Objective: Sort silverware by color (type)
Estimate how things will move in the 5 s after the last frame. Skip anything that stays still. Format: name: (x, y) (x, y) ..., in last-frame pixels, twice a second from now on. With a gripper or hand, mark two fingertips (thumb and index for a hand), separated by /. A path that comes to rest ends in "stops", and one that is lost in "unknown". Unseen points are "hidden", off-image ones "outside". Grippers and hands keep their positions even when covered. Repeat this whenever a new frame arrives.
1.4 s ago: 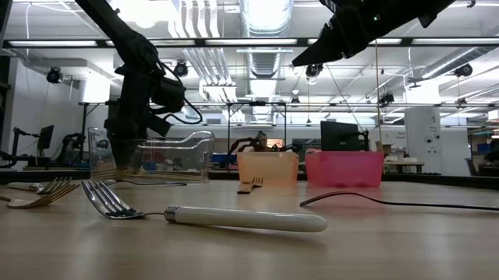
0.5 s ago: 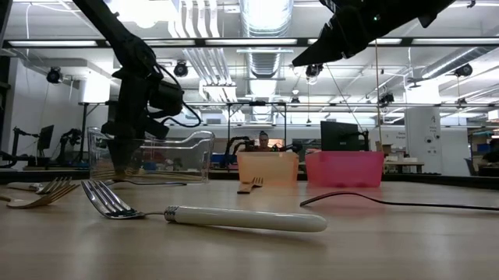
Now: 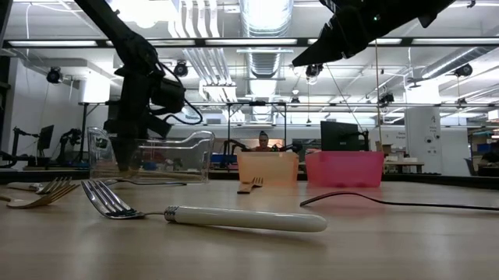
robot's left gripper: (123, 170)/(123, 170) (126, 163)/(126, 163) (124, 163)/(124, 163) (127, 164)/(127, 164) (128, 164)/(128, 163) (132, 164)/(132, 163) (128, 167)/(127, 166) (131, 168)/(130, 167) (119, 176)/(119, 175) (119, 176)/(119, 175) (122, 172)/(122, 172)

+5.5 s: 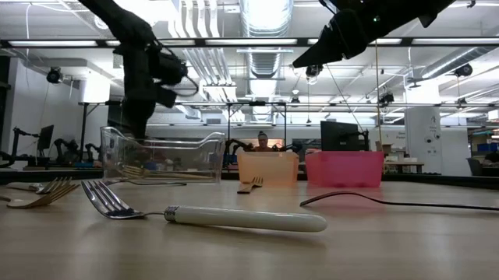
gold fork: (168, 154) (166, 121) (168, 156) (169, 166) (171, 173) stops
robot's left gripper: (141, 142)/(141, 142) (147, 114)/(147, 114) (139, 139)/(139, 139) (139, 146)/(140, 146) (138, 147)/(140, 145) (166, 112)/(167, 111) (159, 89)/(157, 88) (125, 134)/(122, 133) (122, 142)/(121, 142) (178, 100)/(176, 99) (215, 44)/(214, 44)
robot's right gripper: (293, 66)/(293, 66) (293, 65)/(293, 65) (292, 63)/(292, 63) (292, 63)/(292, 63) (292, 63)/(292, 63) (291, 60)/(291, 61) (287, 53)/(288, 54) (288, 55)/(289, 56) (288, 55)/(289, 56) (286, 56)/(287, 58) (249, 68)/(252, 71)

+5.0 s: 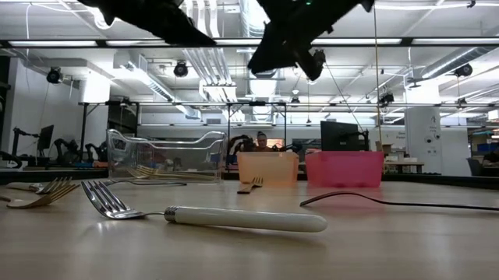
dark metal fork: (250, 185) (250, 185) (250, 185) (250, 185) (250, 185) (250, 185) (256, 187) (248, 155) (247, 118) (253, 126) (261, 145)
robot's left gripper: (215, 44)/(214, 44) (198, 9)/(198, 9) (184, 21)/(183, 20) (178, 21)/(178, 21) stops
robot's right gripper: (249, 68)/(252, 71) (263, 114)/(267, 116) (240, 143)/(252, 146) (250, 176)/(268, 176) (242, 183)/(258, 184) (242, 191)/(258, 192) (252, 194)/(253, 194) (248, 156)/(249, 157) (249, 116)/(250, 116) (256, 123)/(256, 124) (261, 145)/(261, 146)

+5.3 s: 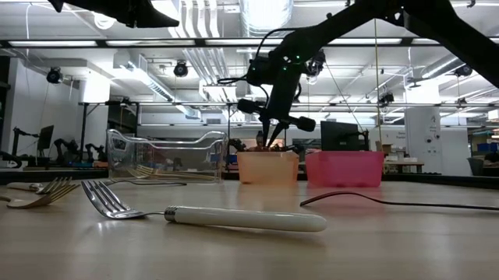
dark metal fork: (267, 149) (273, 152) (273, 153) (271, 153) (269, 153) (267, 153) (267, 173) (267, 180) stops
robot's left gripper: (179, 25)/(178, 25) (179, 25)/(179, 25) (179, 24)/(179, 24) (179, 25)/(179, 25) (179, 24)/(179, 24) (179, 25)/(179, 25) (179, 25)/(179, 25) (184, 31)/(184, 31) (201, 55)/(201, 55) (219, 63)/(220, 62) (220, 88)/(221, 86)
robot's right gripper: (266, 148)/(266, 149) (272, 150)/(273, 150) (273, 150)/(274, 151) (269, 149)/(270, 149) (269, 149)/(269, 149) (267, 149)/(270, 150) (264, 146)/(271, 148) (260, 109)/(264, 110) (252, 66)/(255, 67) (264, 70)/(266, 72) (285, 71)/(286, 72)

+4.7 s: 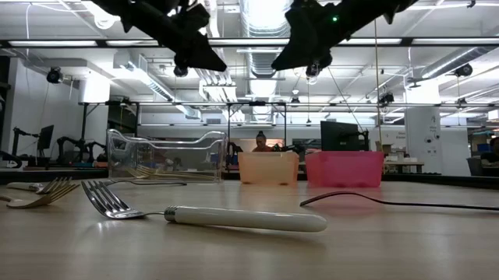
robot's left gripper: (224, 70)/(225, 68) (229, 86)/(230, 85) (257, 103)/(259, 102) (271, 121)/(274, 120) (268, 137)/(270, 136) (275, 148)/(277, 148) (274, 159)/(276, 159) (273, 160)/(276, 160) (272, 162)/(274, 162) (272, 161)/(274, 161) (268, 154)/(269, 155)
robot's right gripper: (272, 68)/(274, 69) (287, 74)/(289, 74) (309, 64)/(310, 65) (317, 67)/(317, 67) stops

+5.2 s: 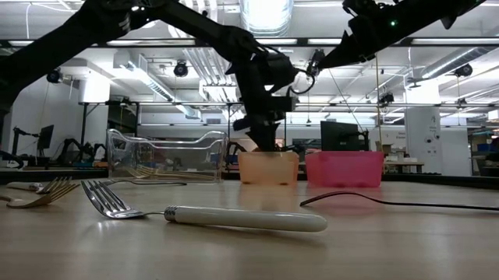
human hand: outside outside outside (362, 37)/(342, 47) (327, 68)/(303, 79) (306, 87)/(279, 97) outside outside outside outside outside
robot's left gripper: (272, 153)/(270, 154) (279, 156)/(275, 158) (282, 157)/(277, 160) (284, 158)/(279, 162) (276, 166)/(271, 168) (274, 167)/(270, 169) (278, 98)/(277, 97) (243, 64)/(242, 60) (199, 76)/(198, 72) (148, 111)/(146, 107) (147, 97)/(144, 93)
robot's right gripper: (317, 68)/(317, 68) (313, 58)/(314, 58) (313, 58)/(314, 58) (314, 61)/(315, 61) (316, 79)/(318, 79) (316, 82)/(317, 82) (311, 70)/(312, 71) (306, 52)/(306, 56) (292, 33)/(293, 38) (260, 60)/(261, 64) (268, 91)/(270, 95)

